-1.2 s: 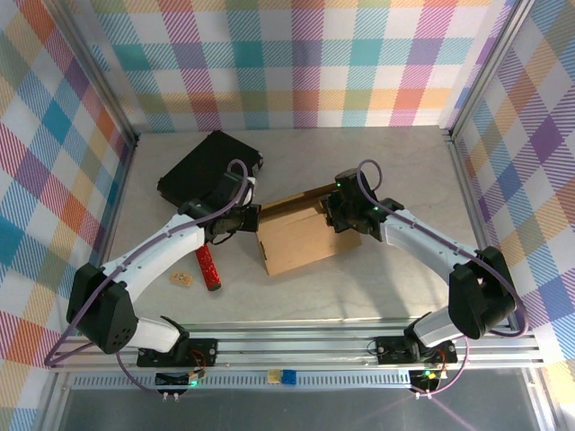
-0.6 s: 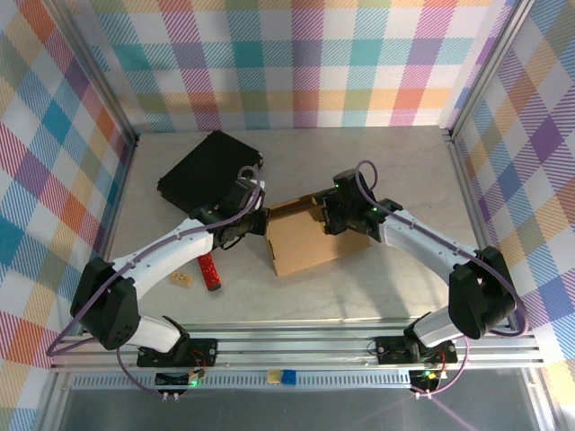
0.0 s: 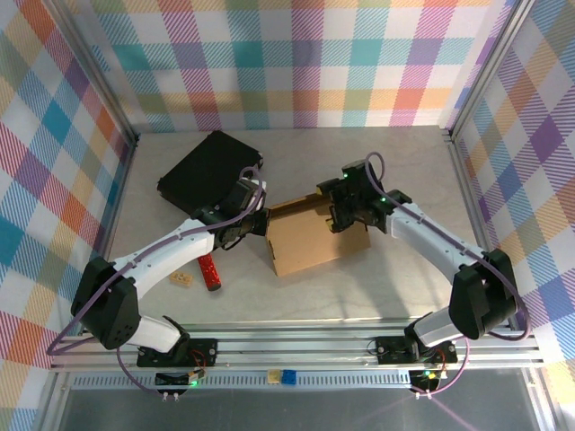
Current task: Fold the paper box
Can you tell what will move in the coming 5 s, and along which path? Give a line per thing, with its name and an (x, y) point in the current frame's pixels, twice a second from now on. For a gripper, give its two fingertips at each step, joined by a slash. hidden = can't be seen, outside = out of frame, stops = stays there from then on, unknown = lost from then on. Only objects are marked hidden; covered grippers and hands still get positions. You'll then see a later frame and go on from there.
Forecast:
brown cardboard box: (316, 231) (317, 231) (318, 231) (318, 231) (318, 232) (319, 232) (320, 223) (325, 207) (327, 200) (337, 201) (341, 196)
robot's left gripper: (261, 217)/(261, 217) (261, 217)/(261, 217) (262, 217)/(262, 217) (262, 214)/(263, 214) (262, 214)/(263, 214) (265, 212)/(265, 212) (272, 192)/(272, 192) (282, 178)/(282, 178) (277, 193)/(277, 193) (287, 192)/(287, 192) (290, 189)/(290, 189)
robot's right gripper: (320, 193)/(328, 219) (349, 181)/(355, 209) (352, 180)/(358, 207) (350, 180)/(357, 205) (351, 191)/(356, 210) (354, 196)/(357, 210) (362, 196)/(363, 206) (369, 192)/(370, 203) (375, 197)/(375, 220) (379, 172)/(383, 197) (370, 176)/(374, 200)

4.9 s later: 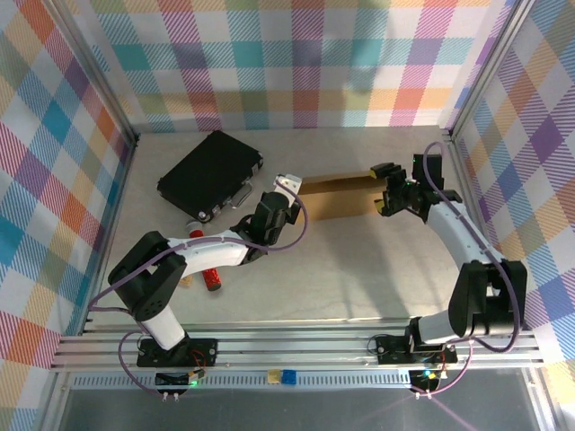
brown cardboard box: (341, 197) (340, 196) (341, 198) (340, 197) (341, 198) (330, 214) (326, 217) stops
robot's left gripper: (290, 189)/(290, 189) (285, 189)/(292, 191) (282, 200)/(299, 204) (282, 185)/(294, 177) (285, 197)/(294, 191) (274, 200)/(284, 195) (271, 197)/(281, 191) (279, 207)/(287, 202) (285, 209)/(291, 205) (259, 193)/(285, 179) (170, 188)/(206, 175)
robot's right gripper: (372, 174)/(376, 200) (370, 178)/(373, 195) (369, 180)/(371, 194) (368, 179)/(370, 193) (369, 183)/(371, 194) (372, 230)/(377, 245) (376, 222)/(386, 244) (349, 221)/(358, 243) (329, 216)/(336, 236) (348, 202)/(361, 229) (409, 202)/(438, 221)

